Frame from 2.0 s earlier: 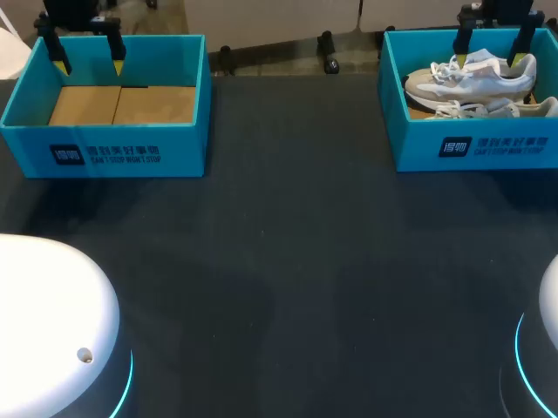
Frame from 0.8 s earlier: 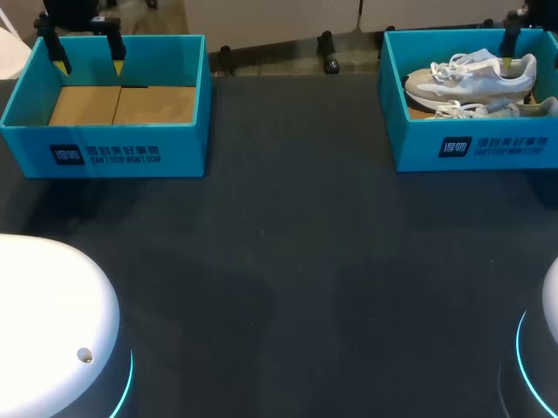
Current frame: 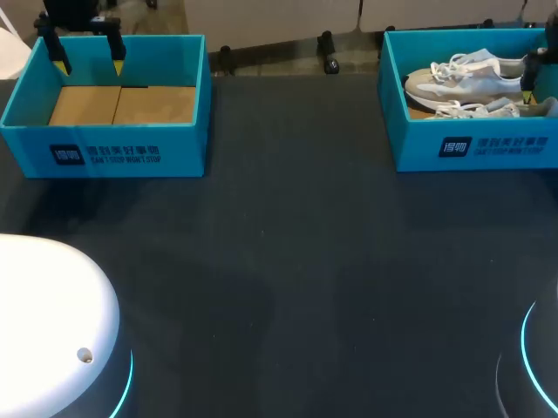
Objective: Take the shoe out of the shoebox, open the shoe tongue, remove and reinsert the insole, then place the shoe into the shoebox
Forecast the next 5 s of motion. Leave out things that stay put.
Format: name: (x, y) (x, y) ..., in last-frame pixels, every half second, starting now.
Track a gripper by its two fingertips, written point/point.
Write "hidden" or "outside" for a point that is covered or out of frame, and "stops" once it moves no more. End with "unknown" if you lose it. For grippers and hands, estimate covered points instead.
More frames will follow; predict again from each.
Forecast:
white sneaker: (485, 124) (485, 124) (485, 124) (485, 124) (484, 119) (484, 107) (487, 82) (490, 64) (487, 63) (465, 83) (421, 116)
robot's right gripper: (529, 100)/outside (528, 110)/outside (526, 120)/outside (528, 126)/outside (546, 126)/(552, 125) (552, 109)/(556, 109) outside outside outside (550, 75)/(556, 74) (500, 113)/(506, 112)

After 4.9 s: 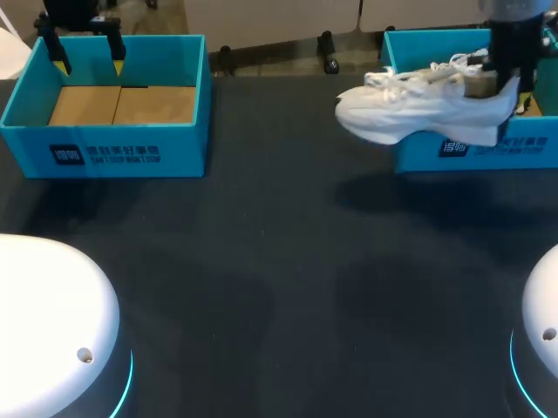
white sneaker: (429, 108) (391, 150) (353, 193) (320, 232) (298, 246) (287, 259) stops
robot's right gripper: (510, 105)/(516, 104) (465, 141)/(471, 140) (431, 183)/(437, 183) (411, 222)/(417, 221) (383, 235)/(388, 235) (371, 252)/(376, 251) (353, 248)/(375, 246) (319, 232)/(364, 212) (317, 232)/(351, 196) (324, 236)/(349, 195) (336, 229)/(351, 186)

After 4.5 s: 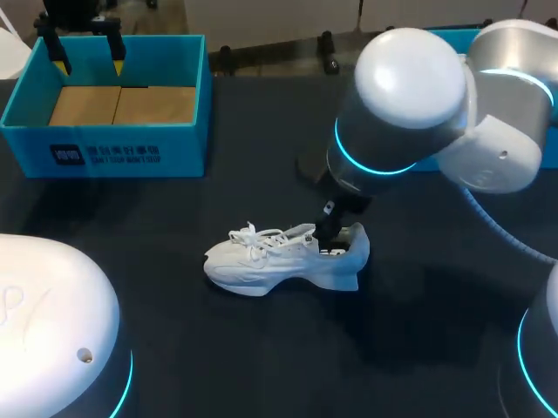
robot's right gripper: (324, 236)/(349, 195) (336, 229)/(351, 186) (358, 226)/(359, 181) (361, 229)/(362, 184) (377, 241)/(372, 199) (378, 253)/(377, 214) (366, 266)/(365, 227) (357, 273)/(356, 235) (348, 277)/(347, 240) (340, 281)/(340, 243) (338, 283)/(339, 246)

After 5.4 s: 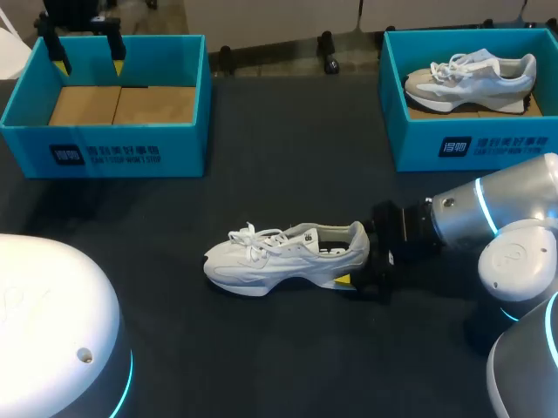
robot's left gripper: (71, 72)/(117, 72) (71, 72)/(117, 72) (71, 72)/(117, 72) (71, 72)/(117, 72) (88, 74)/(134, 68) (134, 101)/(181, 98) (178, 135)/(227, 131) (183, 144)/(232, 138) (196, 158)/(246, 156) (231, 185)/(279, 187) (263, 199)/(310, 205)

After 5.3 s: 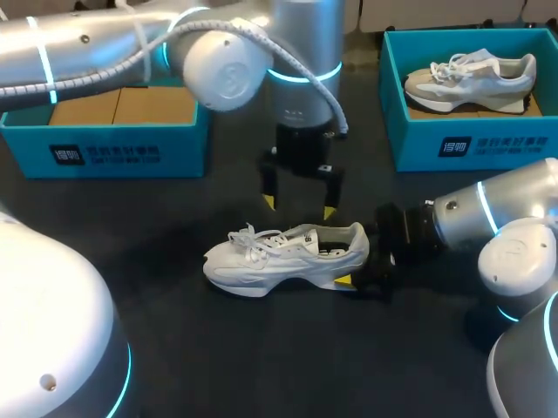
robot's left gripper: (277, 205)/(323, 214) (287, 222)/(332, 234) (287, 231)/(331, 244) (284, 239)/(328, 253) (268, 237)/(312, 249) (261, 229)/(306, 238) (278, 233)/(292, 236) (266, 241)/(269, 242) (248, 243)/(251, 243) (241, 236)/(243, 236) (226, 230)/(229, 230)

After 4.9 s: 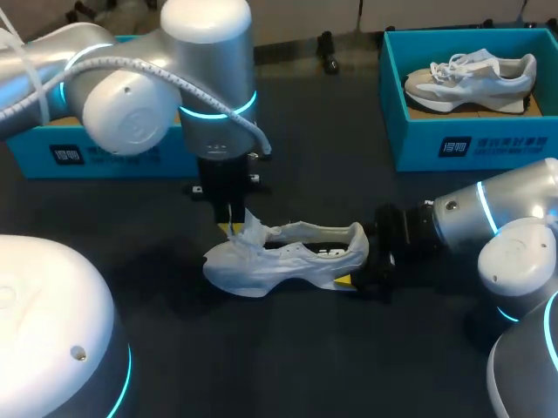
robot's left gripper: (230, 229)/(233, 229) (217, 242)/(220, 242) (206, 255)/(221, 254) (195, 246)/(241, 243) (215, 215)/(261, 221) (246, 192)/(268, 207) (271, 197)/(271, 197) (280, 196)/(280, 196) (278, 194)/(278, 195) (296, 201)/(296, 202) (295, 205)/(295, 206)

